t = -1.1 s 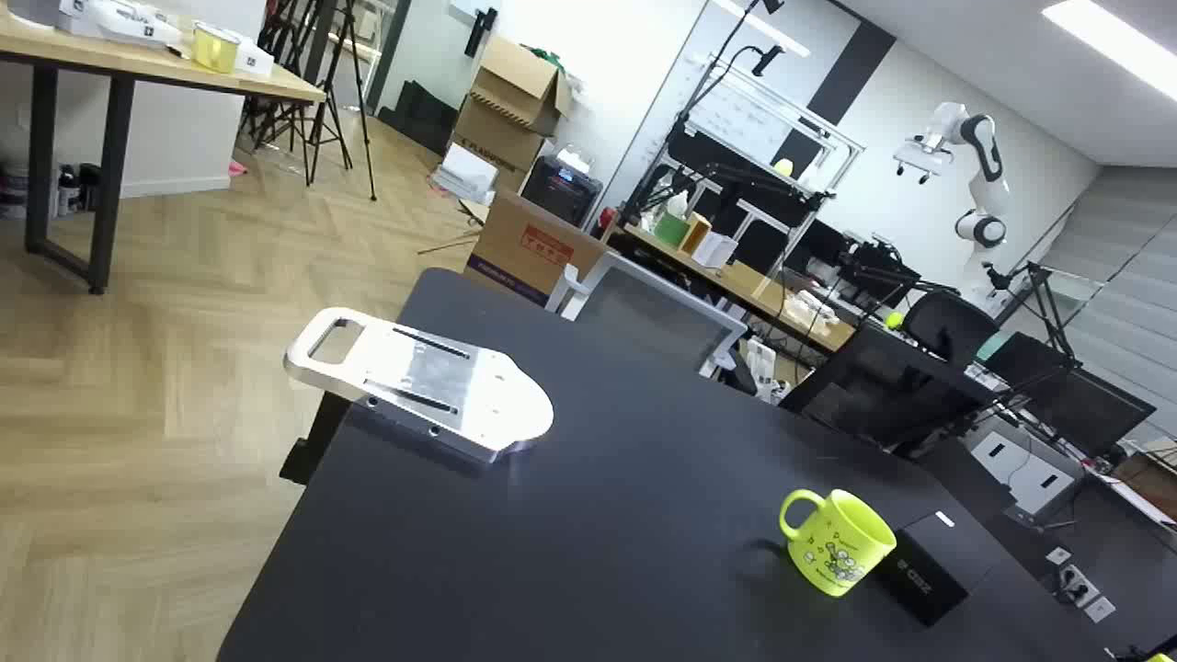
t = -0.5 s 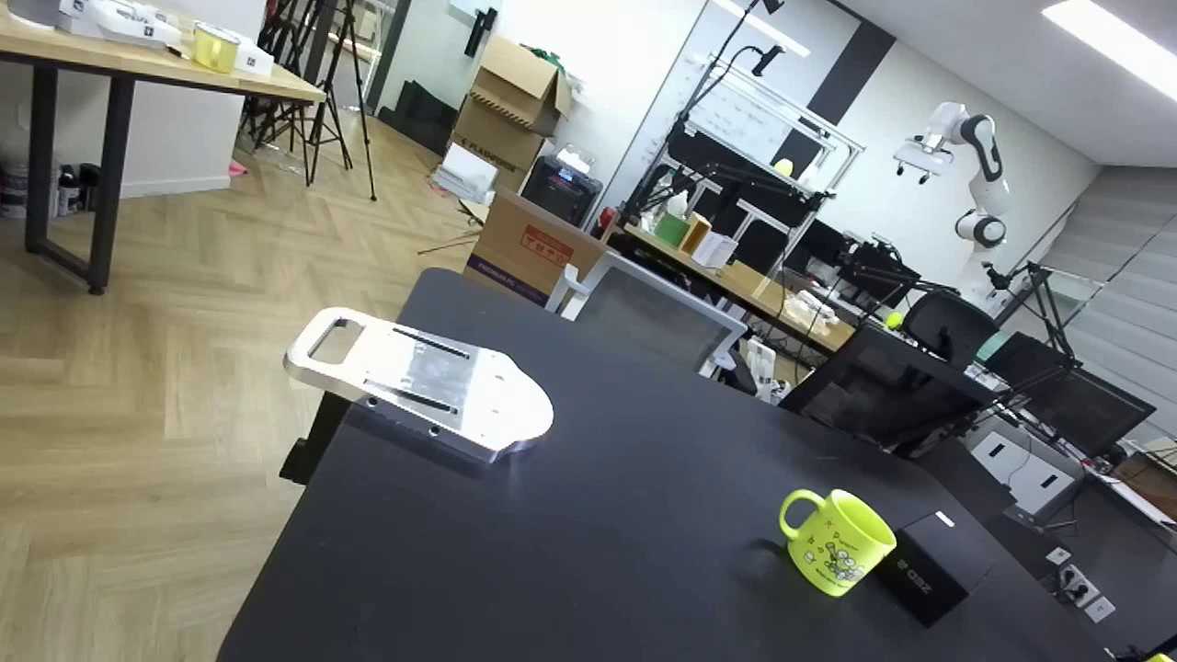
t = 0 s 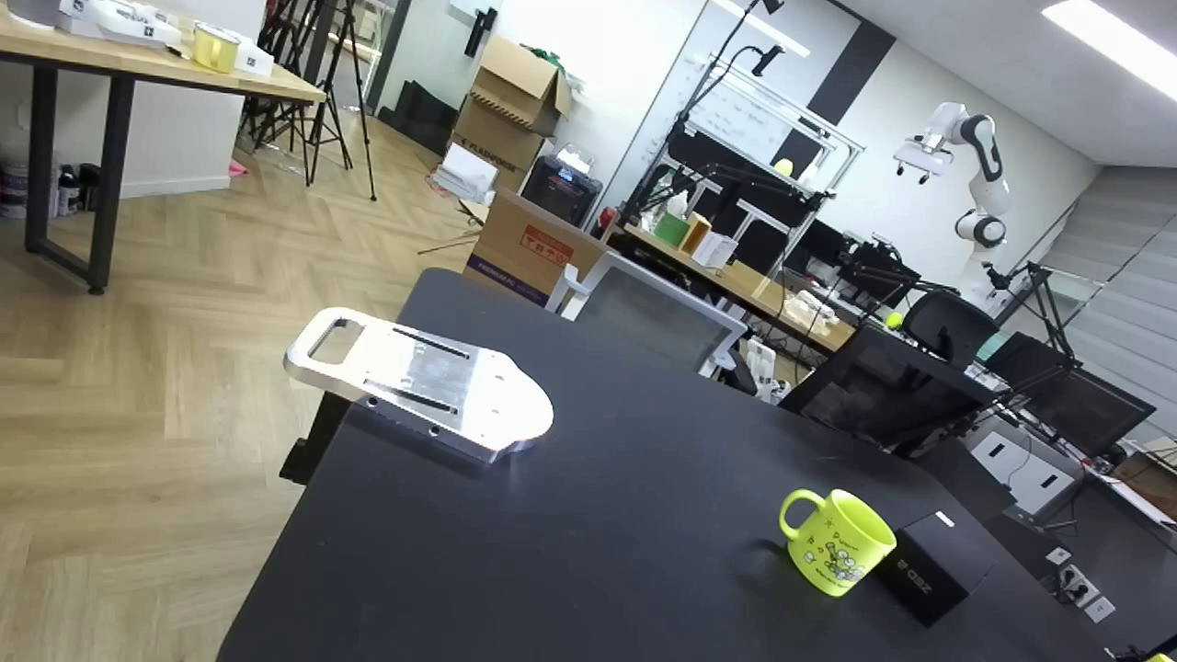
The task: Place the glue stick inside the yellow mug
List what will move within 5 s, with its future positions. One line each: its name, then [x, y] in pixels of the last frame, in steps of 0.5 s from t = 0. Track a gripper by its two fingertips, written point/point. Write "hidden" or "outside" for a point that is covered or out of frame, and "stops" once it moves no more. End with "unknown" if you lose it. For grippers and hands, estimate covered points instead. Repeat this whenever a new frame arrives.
green and yellow glue stick: [1159, 658] [1159, 658] [1159, 658] [1159, 658] [1159, 658] [1159, 658] [1153, 657] [1146, 656] [1135, 640] [1093, 530] [991, 444]
gripper: outside outside outside outside outside outside/[1162, 618] outside/[1123, 645] outside/[1104, 660] outside/[1109, 646] [1113, 541]/[1092, 526] [987, 431]/[970, 420]

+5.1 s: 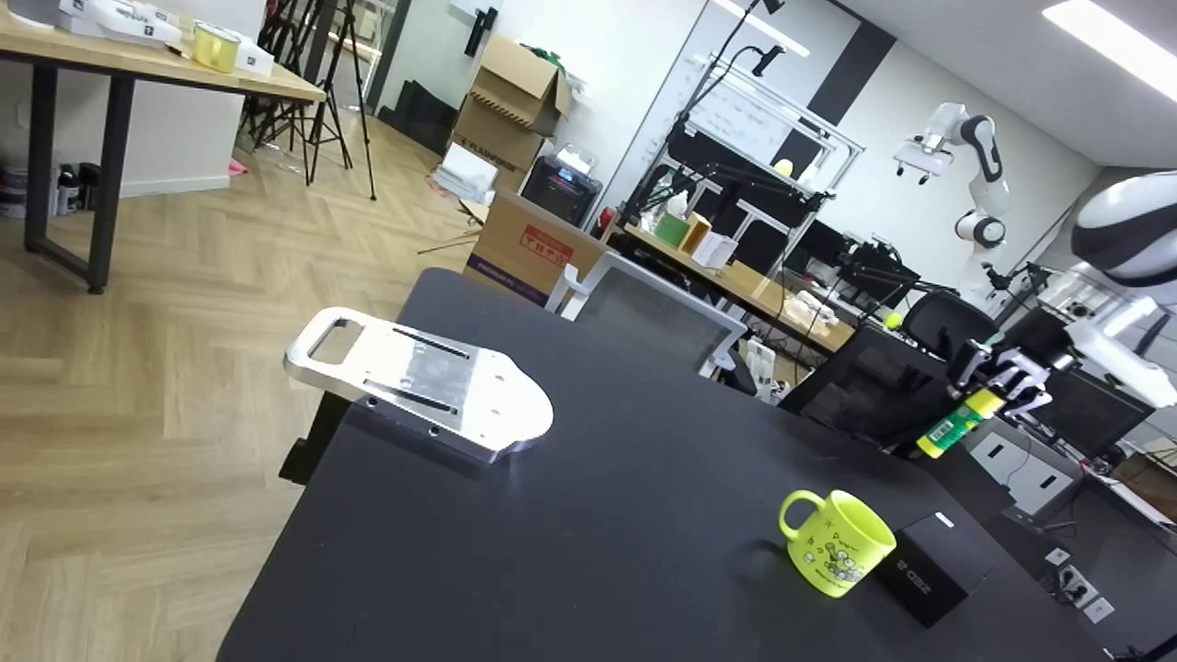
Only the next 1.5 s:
green and yellow glue stick: [960, 423] [927, 450] [909, 478] [890, 513]
gripper: [958, 422]/[942, 412] [923, 446]/[906, 438] [906, 468]/[889, 461] [892, 502]/[876, 496]

